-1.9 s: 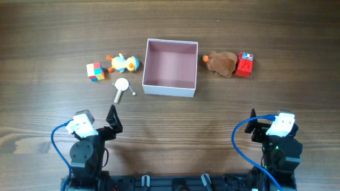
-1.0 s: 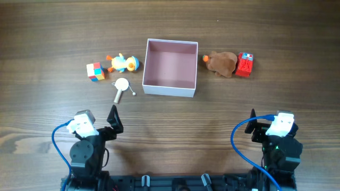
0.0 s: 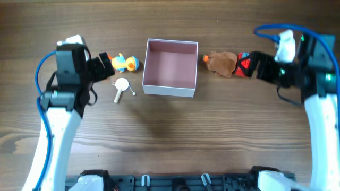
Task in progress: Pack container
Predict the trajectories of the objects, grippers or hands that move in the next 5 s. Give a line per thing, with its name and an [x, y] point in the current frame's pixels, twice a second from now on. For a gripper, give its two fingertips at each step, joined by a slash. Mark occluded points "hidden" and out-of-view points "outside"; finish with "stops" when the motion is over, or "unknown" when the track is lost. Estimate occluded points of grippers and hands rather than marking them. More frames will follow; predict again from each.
brown plush capybara: [221, 64] [221, 64] [224, 65] [194, 60] [165, 55] [162, 56] [162, 58] stops
red toy truck: [245, 65] [245, 65] [245, 65] [245, 65] [245, 65] [245, 65] [245, 65] [245, 65] [245, 65] [245, 65] [235, 66]
robot's right gripper: [238, 62]/[261, 70] [216, 49]/[240, 53] [219, 64]/[223, 64] [208, 44]/[213, 44] [159, 54]/[164, 54] [156, 54]/[165, 54] [156, 59]/[171, 58] [152, 61]/[173, 59] [246, 40]/[272, 48] [238, 61]/[253, 64] [237, 61]/[248, 63]

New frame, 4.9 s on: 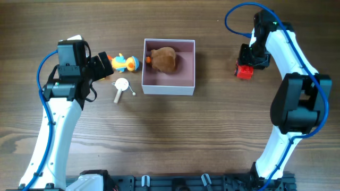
red toy truck: [245, 67] [193, 61] [183, 61] [186, 61] [188, 60] [188, 60] [188, 60] [188, 60] [188, 60] hidden hidden
robot's left gripper: [78, 69]/[105, 60] [78, 69]/[105, 60] [78, 69]/[105, 60] [78, 69]/[105, 60] [78, 69]/[105, 60] [79, 78]/[105, 67] [83, 71]/[104, 66] [88, 71]/[105, 70] [91, 75]/[102, 75] [152, 56]/[166, 57] [184, 77]/[195, 78]
robot's right gripper: [240, 64]/[251, 66] [182, 54]/[194, 54] [178, 60]/[189, 60] [176, 54]/[196, 52] [190, 48]/[215, 49] [271, 46]/[298, 63] stops

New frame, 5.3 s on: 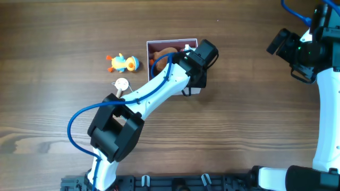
yellow and blue toy duck: [123, 64] [123, 64] [123, 64] [124, 65] [123, 66] [124, 65] [125, 65] [126, 65] [126, 63] [137, 61] [159, 68]
robot's left gripper: [187, 79]/[201, 80] [149, 54]/[172, 55] [113, 56]/[132, 52] [119, 64]/[133, 63] [124, 64]/[126, 64] [120, 63]/[128, 62] [116, 64]/[132, 64] [115, 63]/[133, 63] [128, 63]/[129, 63] [126, 53]/[127, 53] [164, 61]/[166, 61]

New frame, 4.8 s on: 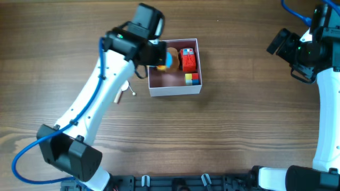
yellow and blue toy duck: [157, 61] [163, 77] [162, 77] [161, 77] [161, 77] [161, 77] [161, 77] [161, 77] [161, 77] hidden hidden
white rattle drum: [122, 89] [122, 89] [122, 89] [122, 89] [122, 89] [122, 89] [125, 78] [130, 68] [135, 63] hidden hidden
robot's left gripper: [157, 55]/[159, 55] [165, 73]/[167, 73] [157, 75]/[164, 75] [120, 68]/[139, 68] [111, 92]/[126, 94] [114, 95]/[128, 97] [118, 96]/[119, 97] [127, 78]/[129, 78] [156, 68]/[157, 68] [172, 72]/[173, 72] [166, 74]/[176, 75]

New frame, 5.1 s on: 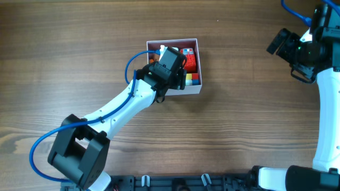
robot's left gripper: [160, 73]/[182, 76] [105, 61]/[137, 58] [40, 92]/[75, 77] [40, 93]/[75, 77] [40, 93]/[75, 77] [40, 93]/[75, 77] [40, 93]/[75, 77] [47, 104]/[76, 89] [75, 113]/[99, 103] [77, 114]/[100, 104] unknown
robot's right gripper: [271, 45]/[298, 63] [272, 45]/[298, 63] [298, 31]/[331, 47] [310, 57]/outside [286, 92]/[320, 104] [247, 108]/[275, 111] [245, 108]/[272, 110] stops

